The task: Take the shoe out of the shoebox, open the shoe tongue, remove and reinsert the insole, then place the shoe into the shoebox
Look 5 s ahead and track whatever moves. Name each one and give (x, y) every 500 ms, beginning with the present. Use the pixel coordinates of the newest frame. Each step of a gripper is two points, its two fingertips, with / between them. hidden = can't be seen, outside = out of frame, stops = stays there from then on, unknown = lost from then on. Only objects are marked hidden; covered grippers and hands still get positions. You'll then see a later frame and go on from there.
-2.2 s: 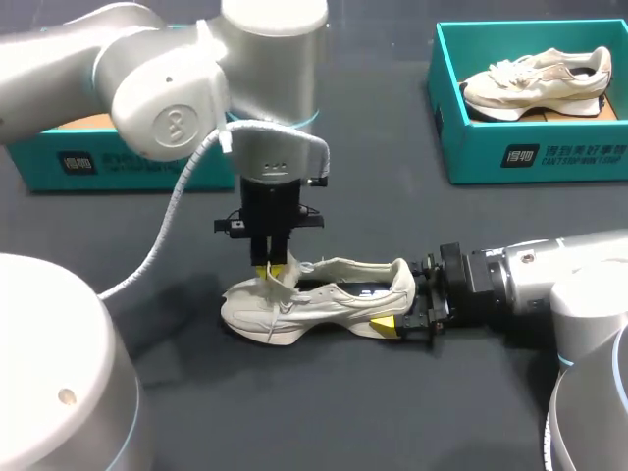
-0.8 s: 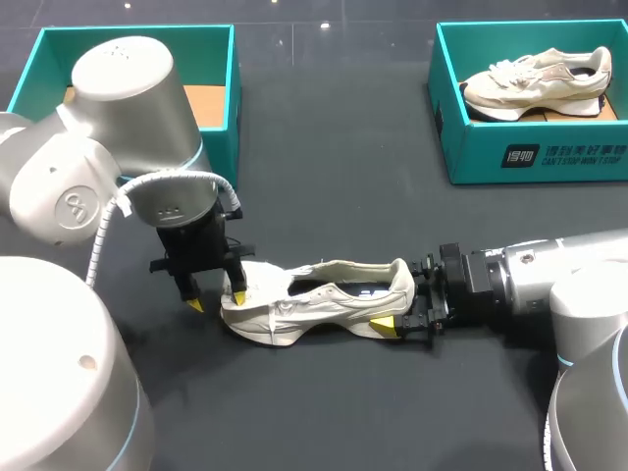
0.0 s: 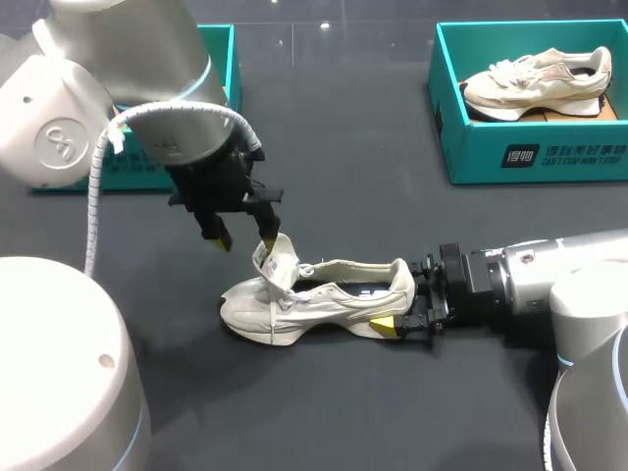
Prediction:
robot's left gripper: (233, 246)/(270, 245) (272, 214)/(292, 220) (323, 209)/(323, 209) (340, 218)/(340, 218) (339, 246)/(339, 246) (344, 254)/(344, 254) (349, 274)/(349, 274) (346, 286)/(346, 286) (339, 298)/(339, 298) (334, 307)/(334, 307) (333, 313)/(333, 318)

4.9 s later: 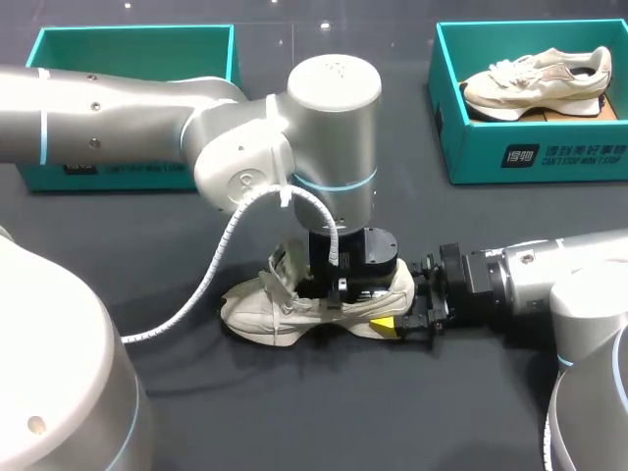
blue insole: (322, 303) (322, 303) (322, 302) (322, 301) (320, 299) (319, 295) (317, 291) (317, 283) (326, 276) (342, 273) (343, 276)
robot's left gripper: (334, 314)/(334, 316) (335, 308)/(336, 322) (331, 303)/(333, 315) (329, 294)/(330, 304) (326, 296)/(326, 299) (317, 287)/(317, 288) (318, 283)/(319, 284) (314, 274)/(314, 275) (330, 267)/(330, 268) (347, 261)/(348, 263) (345, 255)/(350, 272)

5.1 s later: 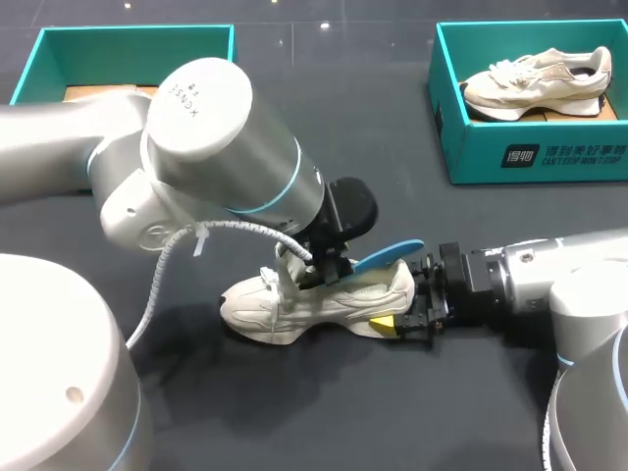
blue insole: (343, 276) (343, 276) (343, 276) (343, 276) (343, 276) (343, 273) (350, 264) (367, 248) (391, 217) (410, 176) (396, 162)
robot's left gripper: (343, 252)/(349, 270) (349, 245)/(358, 269) (360, 249)/(371, 278) (370, 255)/(379, 280) (376, 253)/(387, 276) (376, 259)/(382, 271) (381, 256)/(382, 259) (403, 236)/(404, 238) (434, 209)/(435, 211) (451, 167)/(452, 169) (437, 151)/(437, 153)

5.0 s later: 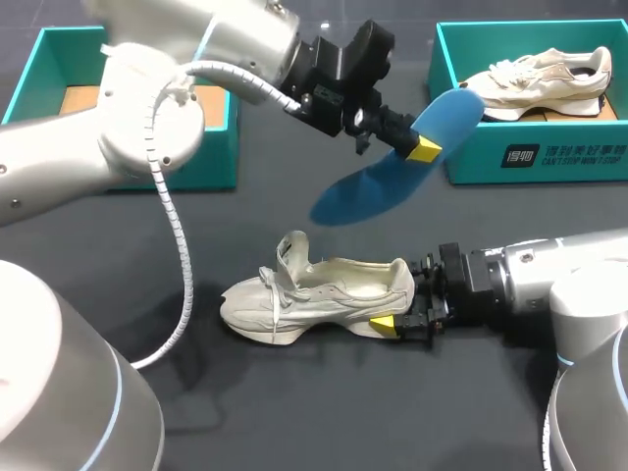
blue insole: (396, 162) (387, 131) (367, 104) (315, 100) (301, 122) (291, 137) (293, 133) stops
robot's left gripper: (437, 151)/(437, 153) (443, 122)/(443, 124) (394, 68)/(394, 70) (337, 68)/(337, 70) (325, 86)/(325, 88) (316, 104)/(316, 106) stops
robot's right gripper: (371, 322)/(369, 284) (371, 322)/(369, 284) (371, 322)/(369, 284) (371, 322)/(369, 284) (371, 322)/(369, 284) (371, 322)/(369, 284) (371, 322)/(369, 284) (374, 326)/(374, 284) (384, 327)/(385, 283) (396, 318)/(396, 276) (400, 317)/(402, 274)

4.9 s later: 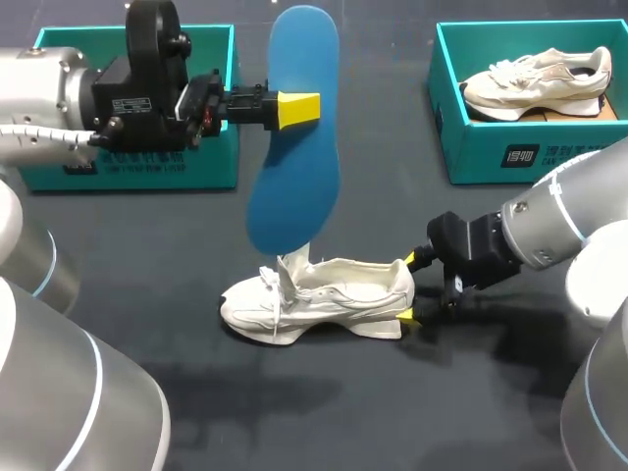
robot's right gripper: (400, 318)/(401, 275) (401, 310)/(404, 267) (399, 300)/(404, 255) (389, 298)/(392, 250) (382, 295)/(385, 247) (372, 281)/(372, 233) (355, 278)/(351, 232) (346, 288)/(340, 243) (345, 283)/(342, 261) (343, 277)/(343, 275) (346, 271)/(346, 269)

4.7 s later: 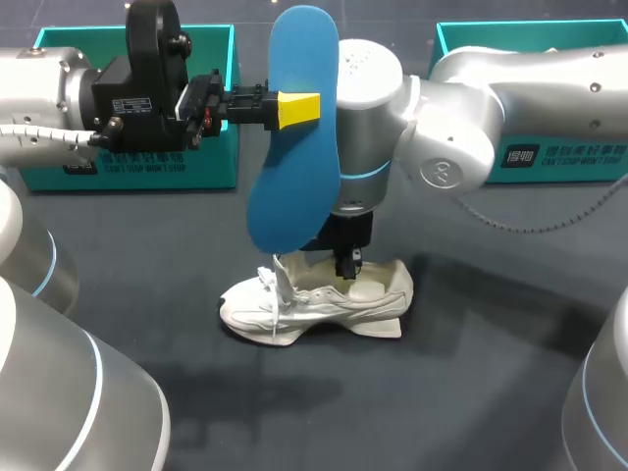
white sneaker: (317, 300) (325, 284) (342, 273) (347, 276) (349, 283) (349, 291) (345, 297) (339, 302) stops
robot's right gripper: (342, 278)/(342, 276) (353, 266)/(354, 264) (371, 262)/(373, 260) (367, 261)/(369, 260) (377, 274)/(379, 273) (373, 288)/(375, 288) (359, 296)/(361, 295) (357, 305)/(360, 305) (357, 312)/(359, 312) (347, 307)/(369, 306) (344, 280)/(395, 281)

